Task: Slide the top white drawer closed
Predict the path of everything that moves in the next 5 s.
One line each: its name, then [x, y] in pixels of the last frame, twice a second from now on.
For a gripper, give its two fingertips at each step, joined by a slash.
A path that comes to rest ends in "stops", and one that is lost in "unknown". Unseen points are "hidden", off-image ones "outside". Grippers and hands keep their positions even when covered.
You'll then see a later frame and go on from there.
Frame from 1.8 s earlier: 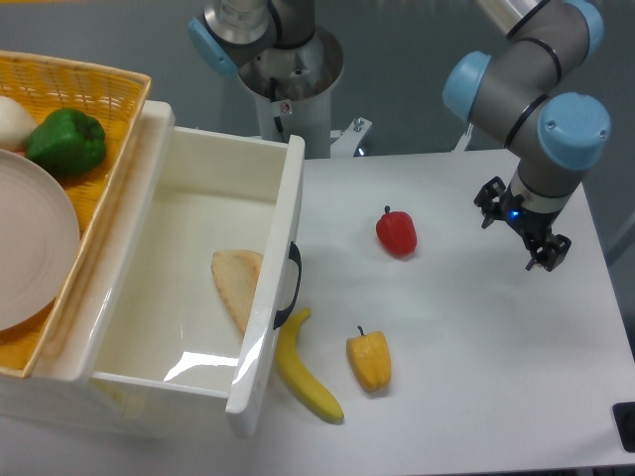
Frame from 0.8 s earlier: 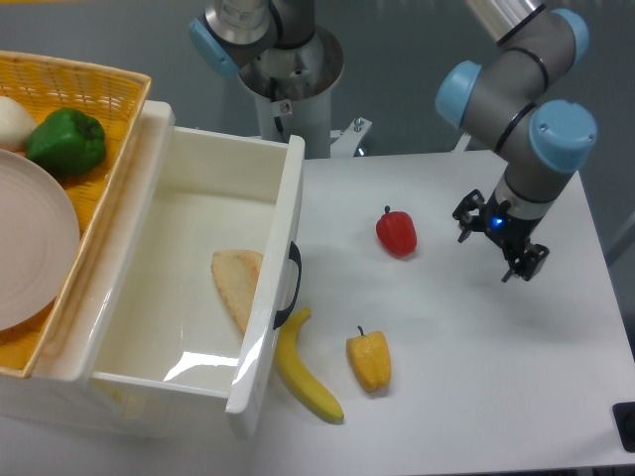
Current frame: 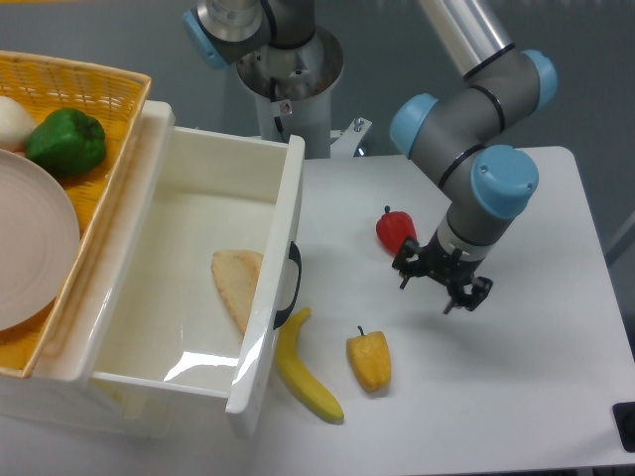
white drawer with black handle: [201, 275] [201, 275] [201, 275] [201, 275] [201, 275] [201, 275] [201, 275] [201, 275] [197, 273] [190, 270] [182, 269]
slice of bread: [243, 287] [243, 287] [243, 287] [243, 287] [243, 287] [243, 287] [243, 287] [243, 287] [238, 284] [232, 281] [226, 279]
gripper: [447, 308]/[404, 284] [400, 311]/[388, 306] [365, 317]/[360, 316] [346, 317]/[342, 316] [337, 309]/[333, 308] [323, 303]/[320, 302] [315, 302]/[311, 301] [306, 299]/[302, 298] [297, 296]/[293, 295] [290, 294]/[286, 293] [286, 290]/[282, 289]

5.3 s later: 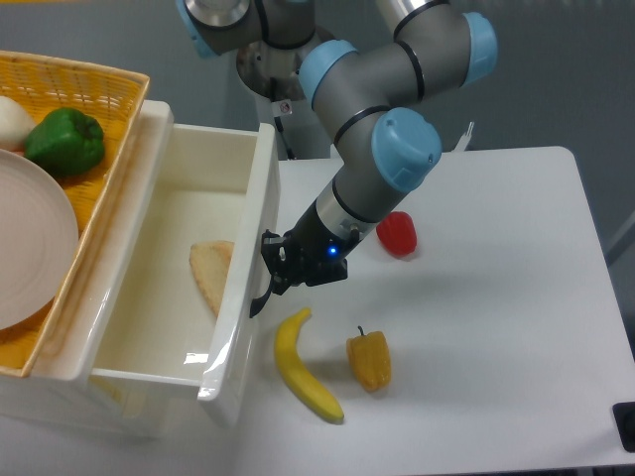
white drawer with black handle: [176, 268] [161, 267] [147, 267] [128, 266] [104, 263] [95, 262] [86, 261] [77, 260] stops
slice of bread: [221, 278] [209, 277] [196, 277] [181, 276] hidden hidden hidden hidden hidden hidden hidden
gripper: [279, 289]/[275, 288] [267, 290]/[263, 289] [252, 290]/[248, 289] [235, 290]/[231, 289] [210, 288]/[206, 287] [196, 285]/[191, 284] [183, 283]/[179, 282] [193, 287]/[174, 281] [295, 295]/[255, 283] [419, 274]/[364, 260] [499, 254]/[443, 237]

